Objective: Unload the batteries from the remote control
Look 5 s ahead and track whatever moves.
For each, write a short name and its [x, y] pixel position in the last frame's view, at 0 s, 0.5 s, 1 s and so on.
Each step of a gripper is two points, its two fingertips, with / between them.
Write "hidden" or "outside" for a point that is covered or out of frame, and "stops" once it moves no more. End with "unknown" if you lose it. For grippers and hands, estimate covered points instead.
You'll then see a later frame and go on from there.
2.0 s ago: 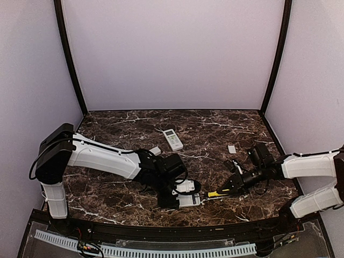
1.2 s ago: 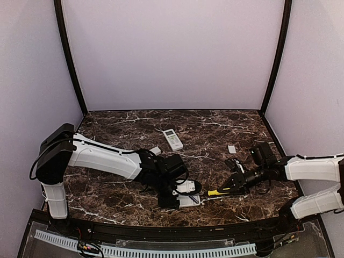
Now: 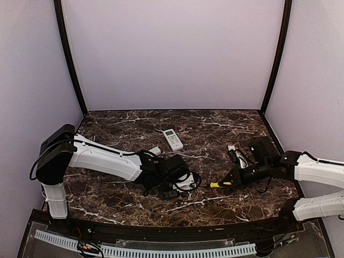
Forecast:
yellow-handled screwdriver: [216, 185] [211, 183] [208, 184] [209, 186] [213, 187] [210, 180] [207, 178] [208, 174] [214, 171] [222, 172] [219, 172]
purple battery: [191, 186] [191, 186] [191, 186] [192, 188] [193, 191] [193, 192] [196, 194] [193, 199] stops
robot's left gripper: [171, 180]/[174, 193] [171, 180]/[174, 193] [171, 181]/[174, 193] [171, 180]/[174, 193] [171, 180]/[174, 193] [171, 180]/[174, 193] [171, 179]/[174, 192] [171, 179]/[174, 192] [171, 178]/[176, 193] [168, 170]/[176, 187] [151, 131]/[169, 137]
robot's right gripper: [220, 184]/[222, 185] [216, 182]/[217, 182] [211, 183]/[213, 183] [214, 185]/[215, 186] [217, 187]/[219, 187] [215, 179]/[217, 179] [211, 177]/[213, 177] [210, 177]/[212, 177] [221, 167]/[223, 168] [227, 173]/[230, 173] [222, 173]/[224, 174]

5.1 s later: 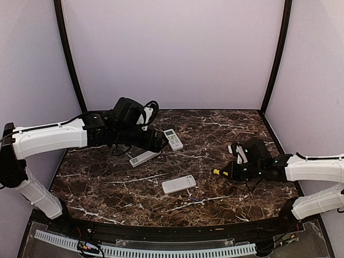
yellow-handled screwdriver: [219, 173] [214, 179] stops
slim white remote with QR label: [145, 156] [145, 156] [145, 156] [145, 156] [145, 156] [145, 156] [145, 156] [146, 153] [149, 150] [172, 163] [176, 176]
white battery cover: [154, 152] hidden [154, 152] [154, 151] [153, 151] [153, 150] [153, 150] [154, 146] [157, 142] [183, 156] [188, 170]
robot's left gripper: [149, 137]/[168, 142] [146, 146]/[164, 150] [129, 147]/[144, 151] [132, 152]/[145, 158] [133, 158]/[145, 164] [136, 161]/[147, 168] [135, 161]/[143, 167] [137, 162]/[142, 166] [140, 152]/[145, 158] [159, 165]/[162, 174] [163, 175]/[165, 184]
robot's right gripper: [221, 173]/[223, 173] [217, 177]/[225, 178] [218, 172]/[230, 174] [219, 171]/[232, 173] [217, 173]/[230, 175] [215, 171]/[228, 173] [216, 168]/[229, 171] [217, 170]/[231, 172] [216, 161]/[229, 163] [209, 154]/[219, 156] [192, 173]/[201, 173]

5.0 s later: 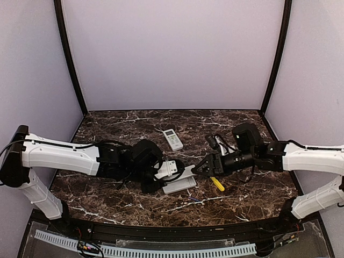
slim white remote with QR label: [176, 176] [176, 176] [177, 176] [177, 176] [177, 176] [176, 176] [176, 176] [176, 177] [175, 178] [175, 178] [169, 164]
white battery cover: [188, 170] [188, 170] [188, 170] [188, 170] [188, 170] [188, 171] [188, 171] [189, 173] [192, 173] [199, 165] [219, 152]
red battery: hidden hidden hidden hidden hidden hidden hidden hidden hidden [185, 174] [178, 158]
blue battery: hidden hidden hidden hidden hidden hidden hidden hidden hidden [186, 177] [179, 161]
robot's left gripper: [163, 175]/[166, 185] [164, 176]/[166, 185] [164, 176]/[166, 185] [164, 176]/[166, 185] [163, 176]/[165, 185] [162, 176]/[164, 186] [162, 176]/[164, 186] [162, 177]/[164, 186] [162, 178]/[164, 187] [162, 178]/[164, 187] [157, 170]/[160, 179]
robot's right gripper: [193, 171]/[203, 172] [184, 177]/[193, 178] [182, 175]/[191, 176] [182, 175]/[189, 176] [182, 174]/[187, 175] [182, 174]/[187, 175] [185, 173]/[192, 174] [191, 169]/[196, 170] [196, 169]/[198, 169] [202, 162]/[202, 162] [222, 144]/[222, 144]

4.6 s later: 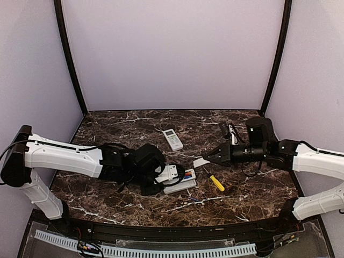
slim white remote with QR label: [175, 178] [166, 158] [165, 155] [167, 159] [167, 159] [169, 160] [169, 180] [166, 203] [165, 206] stops
white battery cover: [202, 162] [226, 149] hidden hidden [237, 150] [237, 150] hidden hidden hidden hidden [237, 150]
red battery: [185, 174] [176, 152] [174, 148] [175, 152] [175, 152] [177, 153] [176, 173] [175, 196] [174, 200] stops
blue battery: [186, 177] [176, 154] [175, 151] [176, 154] [176, 154] [178, 155] [178, 175] [176, 198] [175, 202] stops
robot's left gripper: [162, 178]/[164, 187] [154, 162]/[157, 170] [152, 159]/[156, 167] [152, 161]/[156, 169] [152, 161]/[156, 169] [155, 164]/[159, 172] [157, 193]/[162, 201] [153, 207]/[157, 214] [152, 209]/[157, 217] [150, 206]/[160, 219] [151, 187]/[166, 199]
robot's right gripper: [205, 157]/[205, 157] [230, 140]/[230, 140] [241, 139]/[241, 139] [238, 141]/[238, 141] [231, 144]/[237, 143] [227, 135]/[234, 134] [229, 149]/[235, 149] [223, 160]/[229, 159] [217, 172]/[224, 171] [215, 183]/[223, 181] [215, 187]/[222, 184]

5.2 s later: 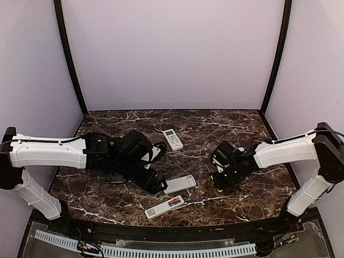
yellow-handled screwdriver: [214, 180] [207, 175] [193, 169] [188, 170] [184, 162] [180, 154] [177, 147] [177, 143] [183, 145] [196, 158] [200, 189]
robot's left gripper: [151, 179]/[167, 188] [152, 163]/[167, 166] [168, 159]/[176, 164] [178, 165]/[181, 167] [181, 163]/[181, 164] [173, 150]/[173, 150] [166, 135]/[166, 135] [166, 135]/[166, 135] [166, 136]/[166, 136] [152, 157]/[161, 156] [143, 205]/[152, 203]
robot's right gripper: [215, 186]/[218, 185] [210, 180]/[212, 180] [198, 179]/[199, 178] [197, 184]/[197, 184] [197, 185]/[197, 184] [199, 167]/[200, 165] [191, 149]/[191, 149] [185, 147]/[185, 147] [187, 145]/[187, 145] [203, 159]/[204, 159] [202, 191]/[204, 190]

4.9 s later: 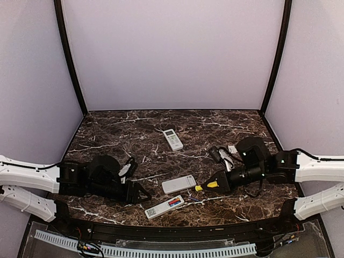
yellow-handled screwdriver: [200, 188] [199, 194] [195, 194] [194, 193] [192, 192] [189, 192] [188, 193] [189, 193] [190, 194] [188, 195] [186, 196]
red battery: [174, 201] [174, 201] [174, 201] [173, 201] [172, 200] [170, 199] [170, 200] [171, 200] [171, 200] [171, 208] [172, 215]
robot's left gripper: [141, 198]/[151, 197] [144, 209]/[153, 207] [145, 212]/[153, 210] [149, 213]/[155, 211] [152, 212]/[159, 211] stops
robot's right gripper: [203, 187]/[205, 186] [201, 193]/[203, 192] [198, 193]/[200, 192] [197, 192]/[199, 192] [196, 193]/[198, 193] [190, 192]/[192, 192] [193, 194]/[195, 194] [196, 194]/[198, 194] [192, 193]/[195, 193] [188, 195]/[190, 195] [186, 196]/[189, 196]

